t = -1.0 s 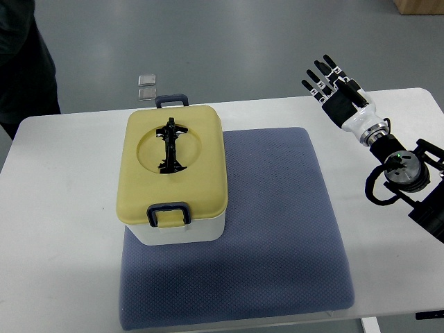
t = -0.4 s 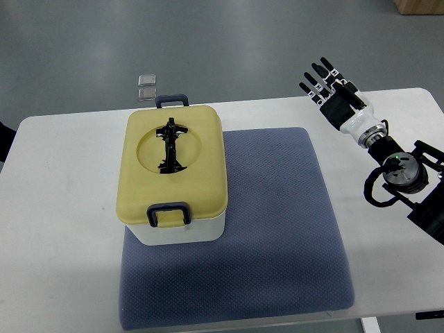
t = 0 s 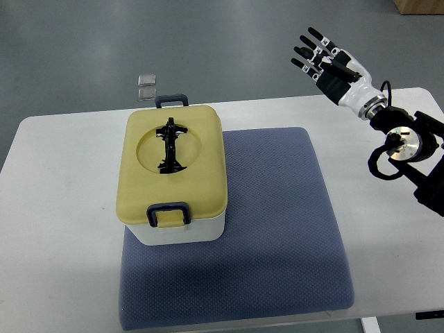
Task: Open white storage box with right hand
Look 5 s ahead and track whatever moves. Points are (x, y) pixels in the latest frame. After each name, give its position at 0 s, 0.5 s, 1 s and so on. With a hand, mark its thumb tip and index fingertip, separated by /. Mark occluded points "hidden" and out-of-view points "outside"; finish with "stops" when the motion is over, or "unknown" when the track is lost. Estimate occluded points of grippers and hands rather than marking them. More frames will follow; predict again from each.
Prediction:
yellow box lid: (173, 163) (173, 163) (173, 163) (173, 163) (173, 163) (172, 163) (170, 157) (186, 131) (256, 112) (305, 122) (302, 162)
right robot hand: (323, 65)/(310, 29) (243, 89)/(225, 35) (230, 103)/(166, 70) (211, 123)/(148, 97) (192, 144)/(129, 124) (178, 145)/(138, 138) (177, 129)/(154, 135) (199, 96)/(176, 98) (269, 81)/(248, 79) (321, 95)/(301, 91) (319, 140)/(299, 138)

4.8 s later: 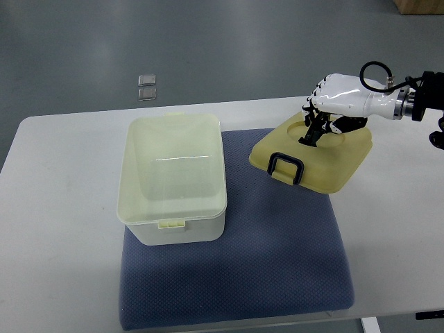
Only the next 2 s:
yellow box lid: (312, 151) (288, 177) (291, 183) stops
right robot hand: (328, 127)/(307, 124) (305, 160)/(287, 157) (310, 162)/(259, 130) (304, 28)/(305, 0) (339, 28)/(323, 6)

